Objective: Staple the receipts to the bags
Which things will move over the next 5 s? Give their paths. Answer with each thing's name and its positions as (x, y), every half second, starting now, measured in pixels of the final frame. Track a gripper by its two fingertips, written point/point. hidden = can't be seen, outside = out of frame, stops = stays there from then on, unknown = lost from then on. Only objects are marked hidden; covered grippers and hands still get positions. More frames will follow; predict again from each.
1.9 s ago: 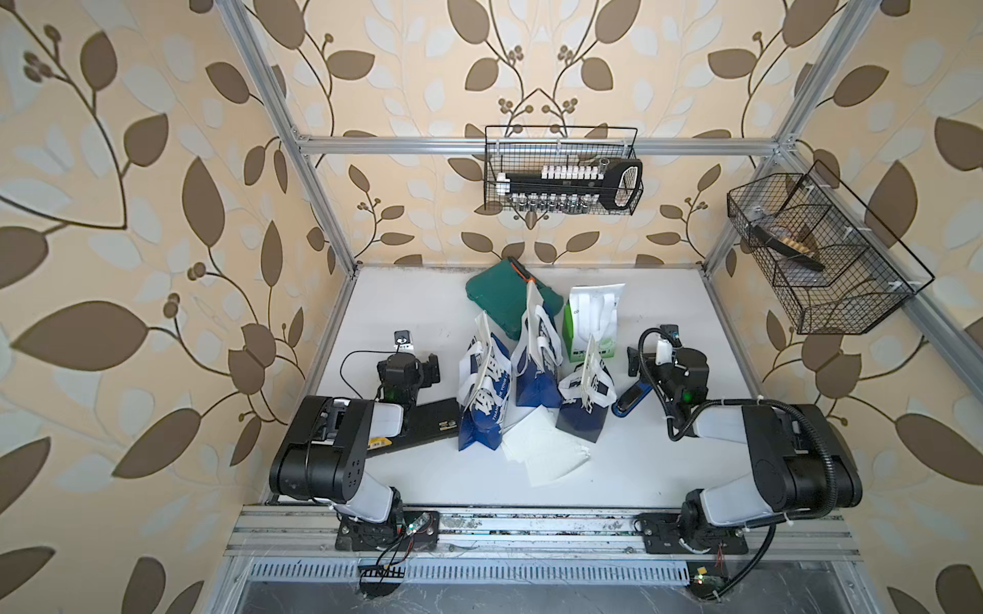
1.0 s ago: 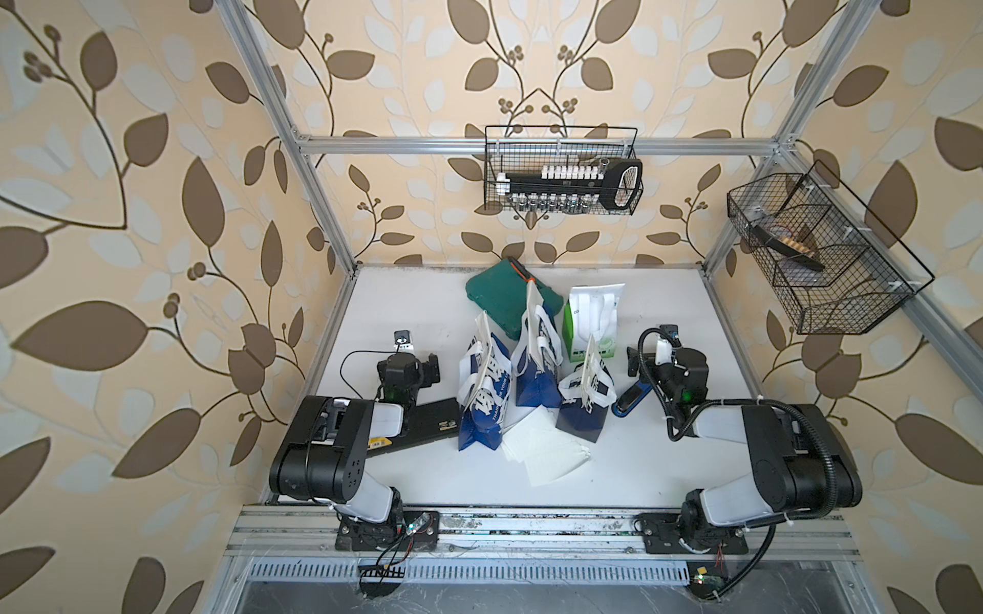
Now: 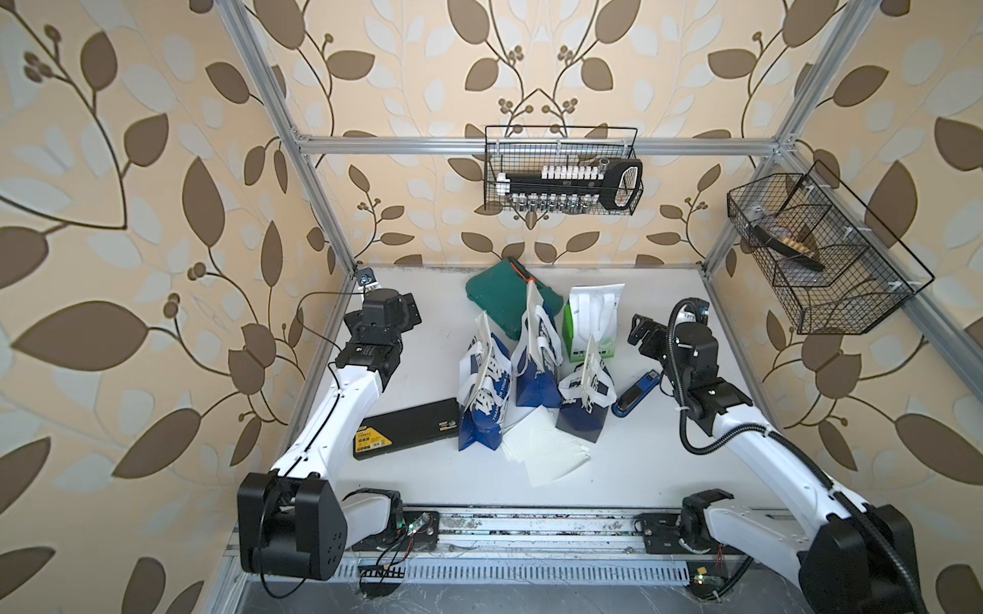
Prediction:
small navy and white bag: (585, 398) (585, 398) (583, 396) (564, 394) (547, 386) stops
white paper receipt: (558, 459) (558, 459) (558, 459) (545, 467) (537, 470) (533, 472) (533, 467) (544, 432) (548, 376) (542, 365) (537, 373)
white paper receipt: (548, 447) (548, 447) (548, 447) (530, 453) stops
white paper receipt: (527, 434) (527, 434) (527, 434) (512, 440) (505, 442) stops
robot's left gripper: (364, 313)/(405, 300) (400, 359)/(437, 341) (400, 360)/(436, 338) (397, 362)/(433, 339) (403, 370)/(439, 348) (405, 370)/(441, 348) (405, 370)/(442, 349) (411, 364)/(449, 345) (397, 349)/(436, 329) (419, 299)/(461, 292) (401, 317)/(441, 299)
robot's right gripper: (636, 317)/(672, 331) (620, 383)/(658, 387) (593, 464)/(619, 470) (576, 468)/(591, 472) (565, 462)/(576, 464) (561, 464)/(567, 465) (561, 463)/(561, 463) (573, 417)/(573, 416) (581, 346)/(581, 345) (552, 328)/(553, 327) (544, 455)/(555, 432)

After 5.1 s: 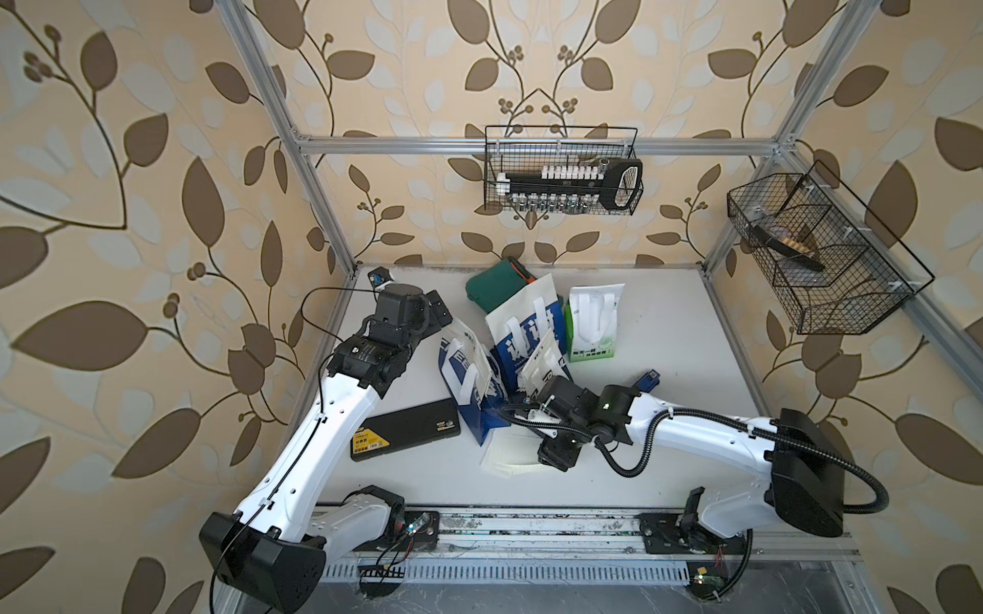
white paper receipt: (538, 373) (541, 370) (538, 367) (538, 367) (533, 378) (545, 328) (538, 296) (534, 295) (533, 296) (549, 323) (562, 356)
robot's left gripper: (400, 321)/(440, 301) (401, 328)/(439, 306) (404, 330)/(441, 307) (406, 330)/(443, 308) (412, 319)/(449, 297) (480, 279)/(508, 263) (515, 287)/(539, 272) (524, 286)/(541, 275) (532, 284)/(533, 283) (552, 320)/(553, 320) (553, 340)/(554, 340)
robot's right gripper: (542, 461)/(553, 436) (546, 474)/(554, 448) (539, 463)/(544, 444) (542, 458)/(542, 457) (563, 413)/(564, 412) (555, 334)/(556, 334) (547, 326)/(547, 326) (543, 325)/(544, 324) (543, 324)/(544, 323) (599, 311)/(630, 299) (578, 340)/(586, 324)

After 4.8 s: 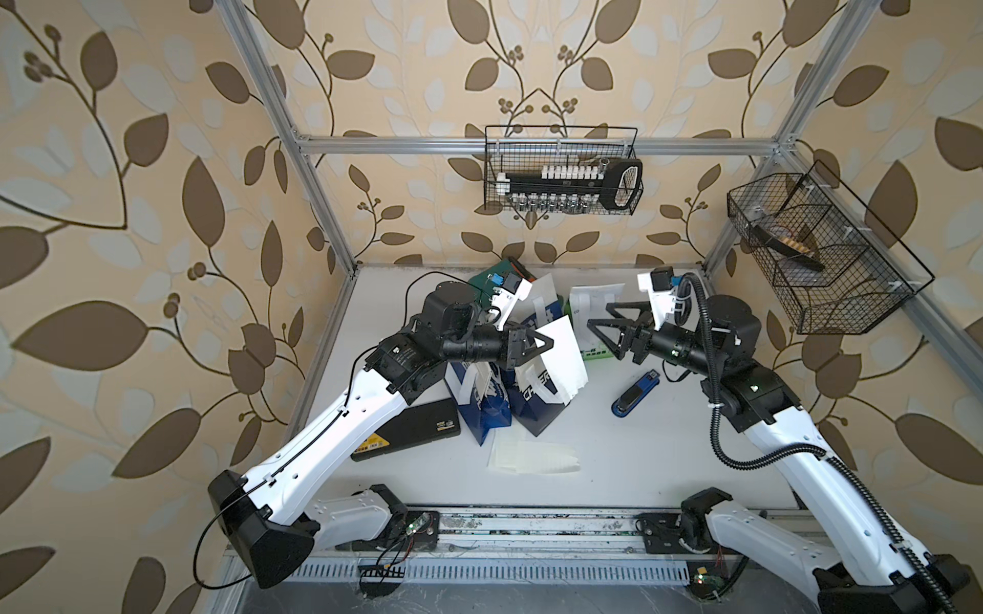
robot's left gripper: (552, 343)/(552, 343) (555, 335)/(556, 335) (519, 321)/(548, 332) (514, 334)/(543, 346) (518, 341)/(543, 354) (518, 343)/(538, 353) (519, 348)/(535, 357) (521, 352)/(532, 357) stops
robot's right gripper: (589, 322)/(607, 308) (568, 354)/(568, 348) (562, 352)/(562, 352) (552, 376)/(552, 376) (549, 374)/(550, 374) (547, 373)/(548, 373) (546, 372)/(546, 371) (546, 373)/(546, 373) (546, 372)/(547, 372) (545, 373)/(545, 372) (577, 350)/(598, 348)

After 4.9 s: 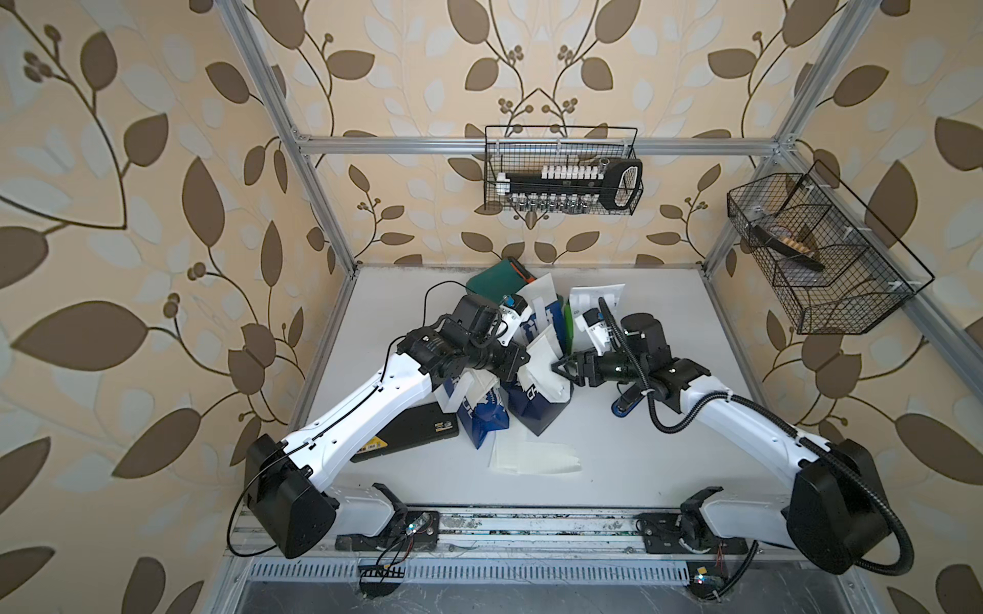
small navy and white bag: (538, 387) (541, 385) (543, 384) (544, 384) (546, 384) (552, 385) (558, 385) (561, 386) (566, 388) (577, 390) (575, 376)
blue stapler: (634, 393) (634, 393) (630, 373) (623, 339) (605, 308) (565, 294) (561, 295) (563, 307) (565, 316) (565, 331) (562, 335)
white paper receipt: (545, 367) (549, 366) (551, 366) (553, 367) (555, 369) (560, 371) (566, 371) (570, 372) (574, 374) (582, 374) (580, 360)
robot's left gripper: (527, 359)/(528, 359) (528, 350)/(529, 351) (535, 354)/(536, 355) (538, 355)/(539, 356) (540, 357)/(541, 357) (544, 359)/(545, 359) (549, 357)/(550, 358) (553, 355)/(554, 356) (554, 351)/(555, 352) (553, 355)/(554, 356) (550, 345)/(550, 345)
robot's right gripper: (553, 367)/(565, 362) (618, 349)/(648, 358) (628, 386)/(654, 400) (635, 390)/(643, 395) (603, 299)/(612, 300) (560, 292)/(568, 291) (558, 294)/(566, 293) (560, 308)/(569, 307) (563, 319)/(572, 317) (556, 338)/(565, 334) (561, 344)/(578, 332)

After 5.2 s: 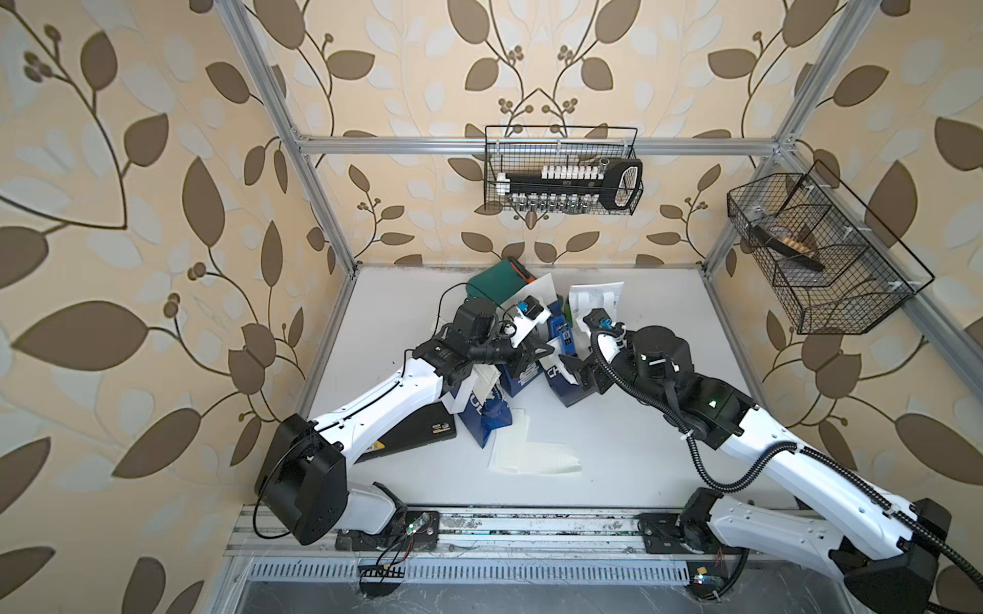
small navy and white bag: (571, 368) (579, 381) (581, 387) (578, 411) (585, 378) (587, 378) (585, 378) (588, 376) (611, 366) (634, 358) (634, 358)
blue stapler: (561, 335) (565, 350) (565, 358) (561, 361) (567, 348) (571, 341) (578, 337) (617, 332) (668, 325) hidden (662, 411)
white paper receipt: (578, 353) (585, 362) (587, 368) (581, 384) (590, 356) (591, 356) (587, 358) (588, 358) (616, 349) (646, 338) (647, 337)
robot's left gripper: (552, 348)/(552, 349) (554, 359)/(554, 360) (555, 366)/(555, 367) (554, 367)/(555, 368) (559, 355)/(559, 356) (563, 349)/(563, 350) (570, 350)/(571, 351) (571, 347)/(571, 348) (605, 338)/(606, 339) (625, 304)/(649, 335) (559, 265)/(602, 284)
robot's right gripper: (561, 355)/(590, 330) (576, 378)/(594, 340) (568, 387)/(580, 347) (559, 378)/(560, 369) (567, 351)/(586, 323) (572, 341)/(591, 324) (567, 340)/(580, 330) (602, 317)/(610, 315) (694, 332)/(705, 334) (710, 357)/(721, 359) (653, 402)/(662, 403)

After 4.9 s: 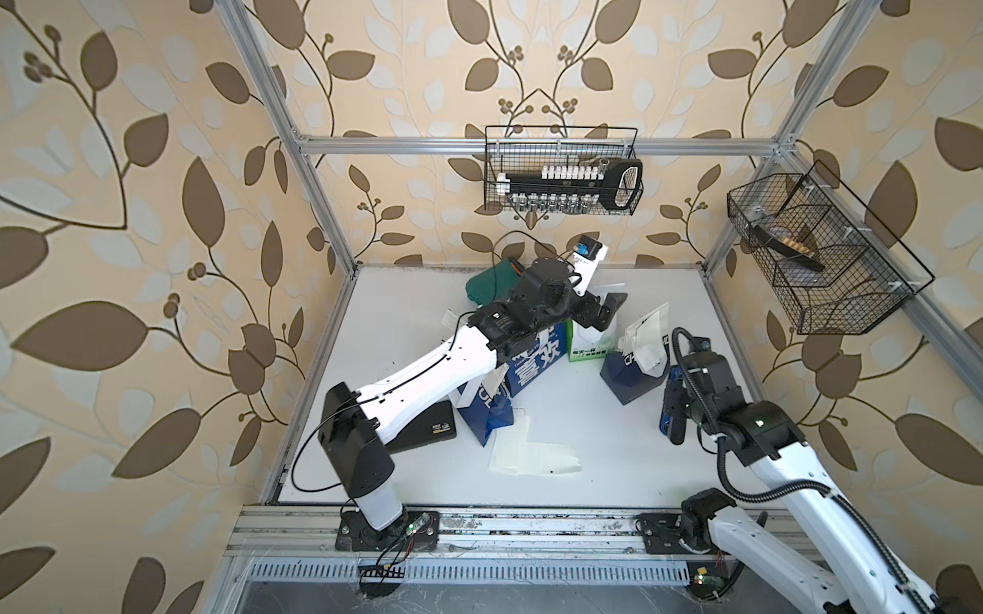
blue stapler: (673, 404) (617, 441) (596, 428) stops
white paper receipt: (536, 457) (536, 457) (536, 457) (536, 457) (536, 460) (536, 464) (536, 466) (536, 465) (537, 434) (539, 396) (541, 358)
robot's left gripper: (585, 272)/(624, 296) (469, 287)/(514, 282) (454, 307)/(497, 298) (448, 306)/(491, 296) (446, 298)/(490, 289) (446, 294)/(491, 286) (444, 292)/(490, 285) (422, 305)/(470, 297) (440, 305)/(487, 304) (497, 307)/(536, 323) (509, 322)/(540, 338)
robot's right gripper: (674, 388)/(683, 389) (609, 424)/(616, 422) (579, 404)/(594, 398) (550, 449)/(569, 422) (547, 463)/(557, 444) (553, 457)/(554, 456) (543, 477)/(556, 449) (548, 476)/(554, 464) (551, 431)/(552, 430) (538, 373)/(538, 372) (534, 361)/(534, 360)

